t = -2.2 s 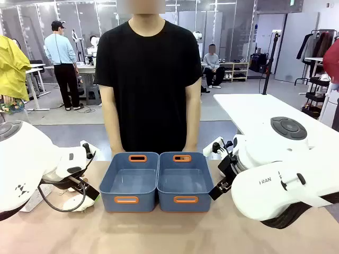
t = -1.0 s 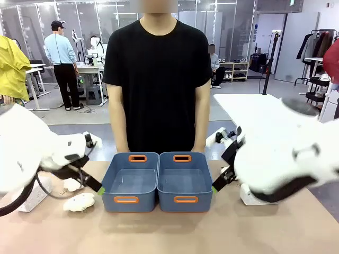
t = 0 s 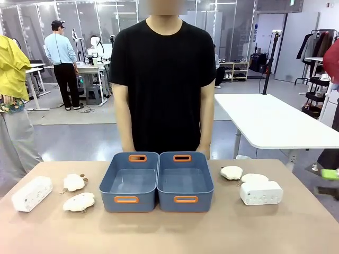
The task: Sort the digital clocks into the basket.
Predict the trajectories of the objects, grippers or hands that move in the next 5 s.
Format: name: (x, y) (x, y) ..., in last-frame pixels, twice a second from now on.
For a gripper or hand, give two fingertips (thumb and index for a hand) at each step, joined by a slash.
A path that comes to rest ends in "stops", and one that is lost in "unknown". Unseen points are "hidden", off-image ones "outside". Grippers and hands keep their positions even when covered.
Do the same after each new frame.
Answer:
white plush toy: (231, 173) (231, 173) (231, 172) (226, 165) (202, 155) (146, 169) (136, 179) stops
hand on the left: (135, 162)/(130, 169) (139, 162)/(134, 169) (143, 161)/(138, 169) (145, 160)/(140, 168) (140, 161)/(135, 168) (128, 161)/(123, 168) (118, 164)/(113, 170) (122, 170)/(116, 177) (125, 169)/(119, 176) (128, 164)/(122, 171) (131, 155)/(127, 161)
hand on the right: (197, 157)/(201, 165) (210, 158)/(216, 164) (221, 161)/(230, 167) (218, 163)/(227, 171) (195, 155)/(202, 163) (138, 163)/(137, 174) (122, 166)/(122, 180) (174, 146)/(177, 152) (197, 143)/(200, 147) (206, 149)/(209, 153) (211, 157)/(215, 163)
robot's left gripper: outside outside outside outside outside outside outside (3, 177)/outside (21, 190)/(3, 181) (21, 194)/(4, 184) (35, 201)/(18, 192)
robot's right gripper: (319, 190)/(325, 174) outside outside stops

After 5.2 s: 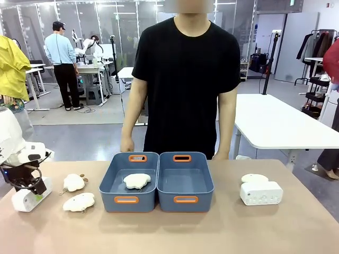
white digital clock: (32, 194) (35, 194) (23, 194) hidden hidden hidden hidden hidden (89, 123) (153, 142) (182, 162)
white plush toy: (75, 183) (75, 183) (75, 183) (75, 177) (89, 156) (122, 180) (135, 189) stops
hand on the left: (133, 151)/(128, 157) (112, 149)/(110, 151) (103, 174)/(87, 183) (85, 176)/(71, 185) (99, 153)/(85, 164) (134, 177)/(126, 184) (147, 167)/(142, 173) (151, 148)/(148, 152) (125, 159)/(121, 165) (128, 164)/(122, 170) (124, 160)/(119, 167)
hand on the right: (213, 161)/(218, 167) (208, 159)/(213, 166) (192, 159)/(197, 167) (191, 158)/(196, 166) (193, 158)/(198, 165) (201, 156)/(206, 161) (212, 157)/(216, 160) (203, 157)/(208, 162) (196, 155)/(201, 161) (195, 151)/(201, 158) (201, 153)/(206, 159)
robot's left gripper: (37, 200)/(23, 194) (37, 203)/(26, 199) (26, 203)/(16, 200) outside outside outside outside outside (65, 131)/(62, 129) (147, 153)/(141, 147) (179, 173)/(172, 164)

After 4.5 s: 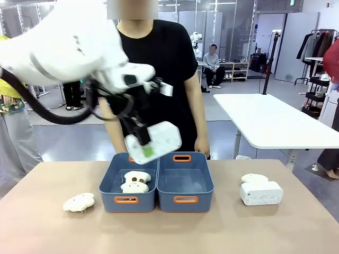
white digital clock: (153, 142) (182, 162) (187, 170) (184, 180) (181, 187) stops
hand on the left: (128, 164)/(122, 170) (124, 160)/(119, 167) (131, 160)/(126, 167) outside (148, 159)/(142, 166) (143, 158)/(138, 166) (139, 158)/(133, 165) (134, 158)/(129, 165) (134, 157)/(129, 164) (137, 157)/(131, 164) (137, 156)/(132, 164)
hand on the right: (195, 151)/(201, 158) (201, 153)/(206, 159) (205, 155)/(209, 160) (210, 158)/(215, 163) (215, 160)/(220, 165) (225, 167)/(233, 170) (235, 173)/(246, 175) (244, 179)/(259, 179) (242, 184)/(261, 182) (240, 185)/(260, 182) (240, 184)/(258, 182)
robot's left gripper: (147, 153)/(141, 147) (179, 173)/(172, 164) (184, 179)/(179, 170) (185, 181)/(175, 167) (185, 178)/(174, 162) (186, 178)/(174, 163) (185, 166)/(172, 154) (181, 154)/(167, 147) (181, 154)/(167, 147) (180, 152)/(166, 147) (157, 145)/(145, 148)

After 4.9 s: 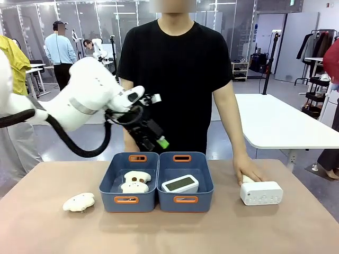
white plush toy: (251, 179) (247, 177) (192, 166) (137, 156) (130, 178) (128, 176) stops
hand on the left: (138, 156)/(133, 164) (133, 156)/(128, 164) (128, 155)/(122, 162) (123, 155)/(117, 161) (121, 151)/(117, 157) (128, 154)/(122, 161) (140, 159)/(135, 166) (141, 164)/(135, 171) (135, 166)/(130, 173) (135, 165)/(130, 171) (143, 159)/(138, 166)
hand on the right: (240, 185)/(260, 182) (237, 177)/(253, 182) (185, 164)/(189, 170) (132, 150)/(125, 158) (124, 175)/(115, 189) (153, 142)/(147, 150) (196, 144)/(195, 149) (214, 150)/(216, 155) (213, 146)/(216, 151) (216, 147)/(219, 151) (217, 157)/(220, 162)
robot's left gripper: (166, 147)/(153, 148) (107, 132)/(103, 144) (31, 146)/(35, 162) outside/(4, 164) outside/(7, 165) stops
robot's right gripper: outside outside outside outside outside (320, 161)/(324, 162) (304, 170)/(311, 182) (308, 169)/(317, 181) (267, 161)/(280, 177) (256, 170)/(267, 185) (252, 182)/(261, 198)

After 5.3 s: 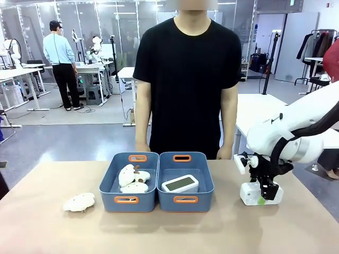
white digital clock: (261, 193) (262, 194) (266, 182) (268, 164) (271, 153) (286, 152) (328, 161) (292, 149) (221, 137) (190, 150) (185, 168)
white plush toy: (127, 175) (127, 175) (127, 175) (127, 175) (127, 175) (126, 176) (124, 178) (121, 177) (117, 176) stops
white plush toy: (79, 202) (79, 202) (79, 202) (80, 202) (94, 181) (116, 158) (140, 177) (141, 178) (144, 177) stops
hand on the left: (149, 156)/(144, 162) (145, 152)/(139, 159) (99, 170)/(82, 178) (89, 191)/(68, 204) (103, 174)/(87, 189) (124, 149)/(113, 165) (150, 171)/(146, 184) (149, 166)/(147, 176) (137, 143)/(133, 147) (134, 158)/(129, 165) (135, 164)/(130, 170)
hand on the right: (217, 159)/(222, 165) (218, 160)/(224, 167) (207, 158)/(212, 164) (199, 153)/(204, 160) (198, 153)/(203, 160) (201, 156)/(206, 163) (209, 158)/(214, 163) (215, 158)/(219, 163) (217, 158)/(221, 162) (213, 152)/(216, 156) (217, 146)/(218, 150)
robot's right gripper: (251, 187)/(260, 204) (253, 199)/(256, 204) (256, 189)/(260, 197) (261, 157)/(266, 164) (236, 145)/(241, 152) (273, 144)/(279, 151) (320, 153)/(326, 161) (281, 139)/(287, 147) (209, 134)/(214, 141) (177, 149)/(179, 156) (179, 165)/(181, 172)

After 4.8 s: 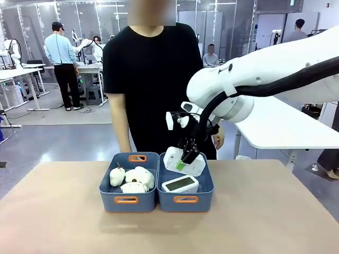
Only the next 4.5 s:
white digital clock: (184, 162) (185, 178) stops
hand on the left: (132, 164)/(127, 171) (139, 163)/(134, 170) (141, 160)/(136, 166) (147, 156)/(141, 163) (140, 155)/(134, 162) (129, 156)/(124, 163) (127, 157)/(122, 164) (130, 158)/(125, 164) (132, 158)/(127, 165) (135, 157)/(129, 164)
hand on the right: (215, 145)/(217, 149) (219, 148)/(220, 151) (216, 156)/(219, 160) (214, 158)/(218, 164) (206, 158)/(211, 164) (196, 157)/(200, 164) (194, 158)/(198, 164) (196, 157)/(201, 164) (197, 157)/(203, 164) (198, 156)/(204, 164)
robot's right gripper: (176, 161)/(178, 168) (180, 166)/(182, 177) (180, 162)/(183, 174) (180, 163)/(182, 174) (180, 163)/(182, 174) (182, 160)/(185, 171) (217, 153)/(222, 155) (276, 183)/(288, 170) (323, 194)/(338, 172) (323, 195)/(337, 173)

